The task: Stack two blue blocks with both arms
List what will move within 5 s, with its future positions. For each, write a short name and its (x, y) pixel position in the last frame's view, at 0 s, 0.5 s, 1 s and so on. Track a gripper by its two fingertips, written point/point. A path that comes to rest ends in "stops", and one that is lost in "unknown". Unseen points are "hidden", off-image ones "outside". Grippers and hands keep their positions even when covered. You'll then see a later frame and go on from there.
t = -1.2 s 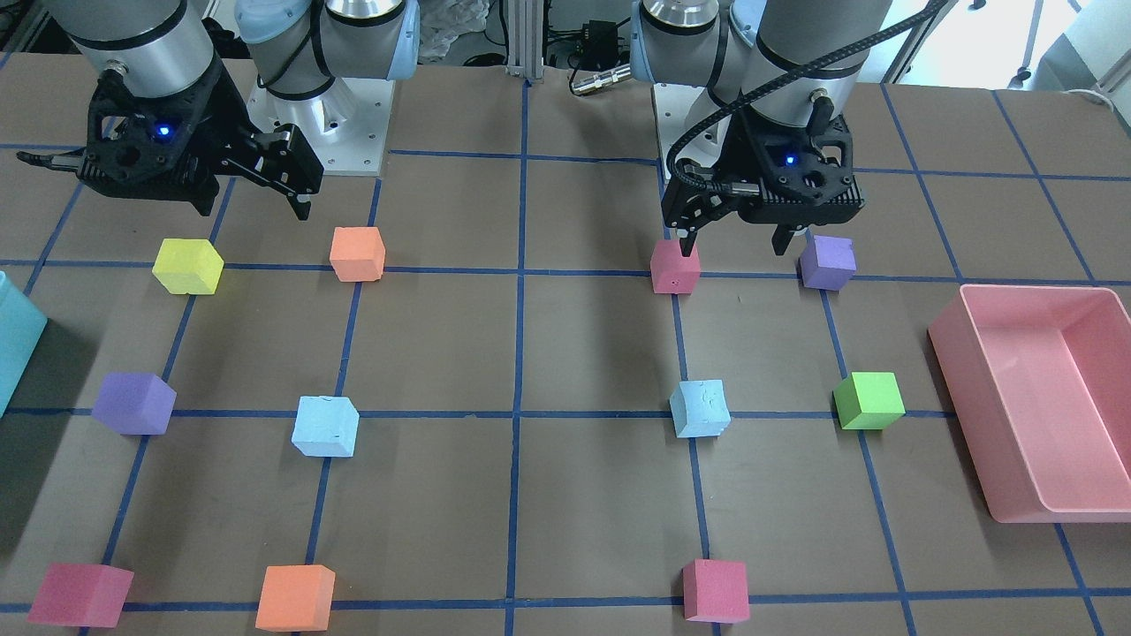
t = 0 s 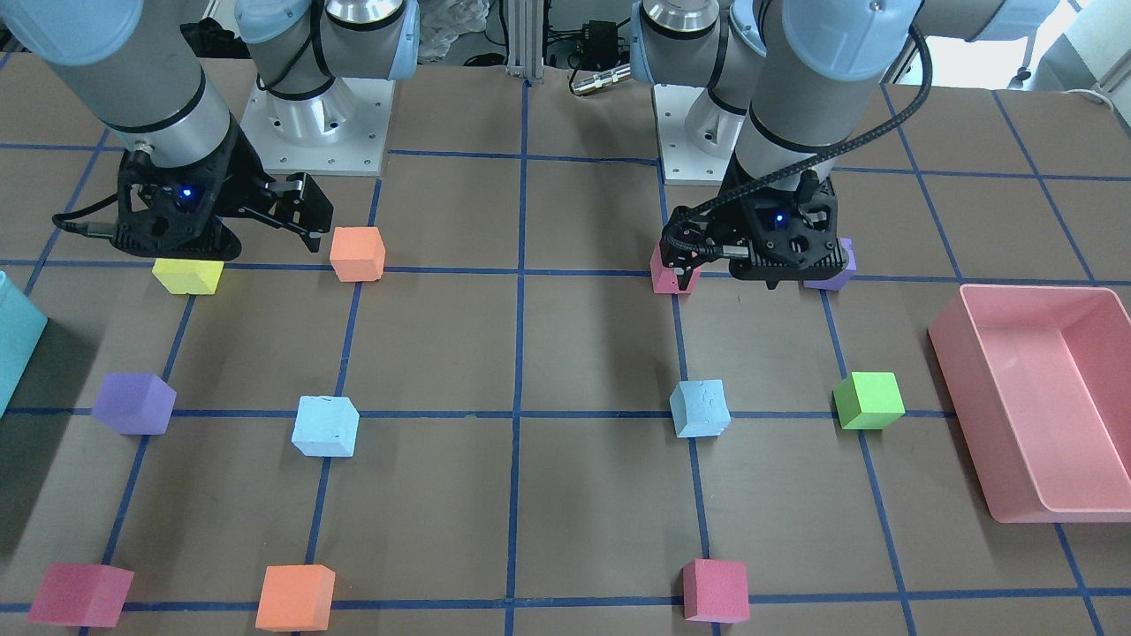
light blue block: (325, 426) (325, 426) (325, 426) (331, 424) (342, 422) (354, 419) (406, 415) (473, 409) (506, 407) stops
light blue block: (700, 408) (700, 408) (700, 408) (700, 408) (701, 409) (701, 410) (706, 406) (711, 402) (706, 391) (692, 376) (677, 361)
robot's left gripper: (764, 283)/(684, 284) (750, 334)/(677, 337) (757, 373)/(692, 379) (748, 391)/(686, 398) (729, 398)/(670, 404) (716, 410)/(676, 414) (716, 412)/(680, 415) (724, 404)/(687, 407) (732, 384)/(695, 387) (731, 367)/(692, 370) (696, 355)/(657, 358)
robot's right gripper: (314, 248)/(229, 245) (325, 352)/(246, 349) (343, 405)/(270, 403) (354, 416)/(287, 414) (350, 426)/(299, 422) (358, 423)/(318, 417) (467, 388)/(427, 384) (513, 398)/(475, 396) (527, 398)/(490, 397) (535, 402)/(484, 399) (526, 411)/(458, 404)

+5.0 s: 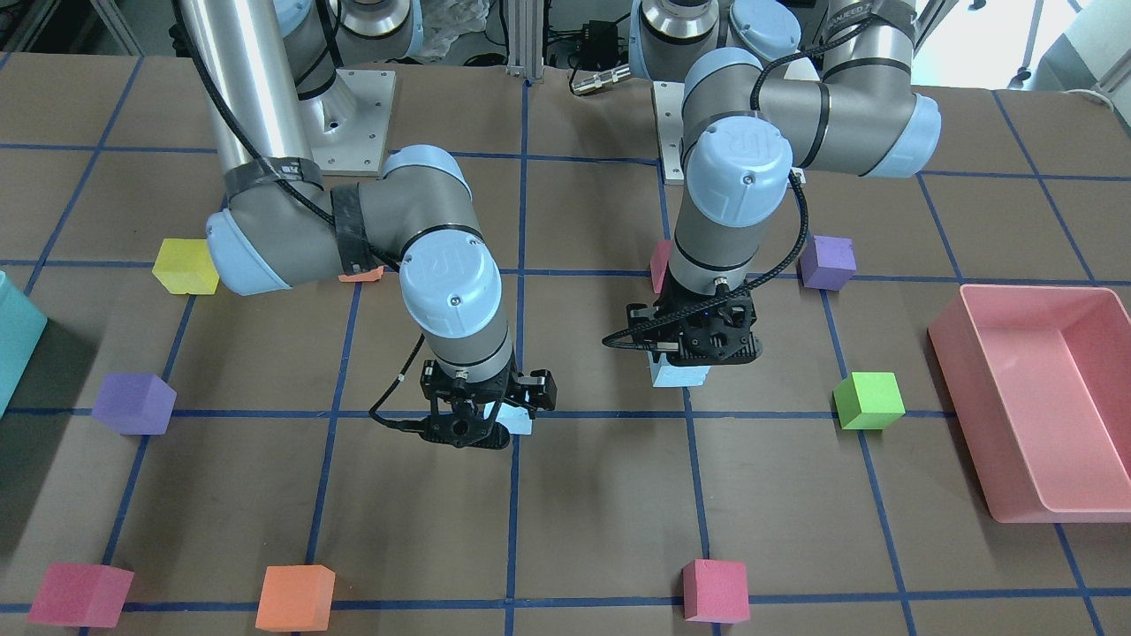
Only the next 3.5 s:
light blue block: (679, 360) (617, 367) (556, 373) (514, 383) stops
robot's left gripper: (697, 356)/(658, 358) (647, 352)/(608, 355) (572, 369)/(533, 371) (534, 382)/(496, 384) (530, 384)/(492, 385) (550, 385)/(482, 388) (597, 381)/(522, 380) (743, 335)/(661, 333)
robot's right gripper: (528, 410)/(461, 404) (417, 396)/(340, 385) (335, 320)/(250, 311) (291, 294)/(202, 285) (287, 268)/(197, 259) (293, 248)/(204, 240) stops

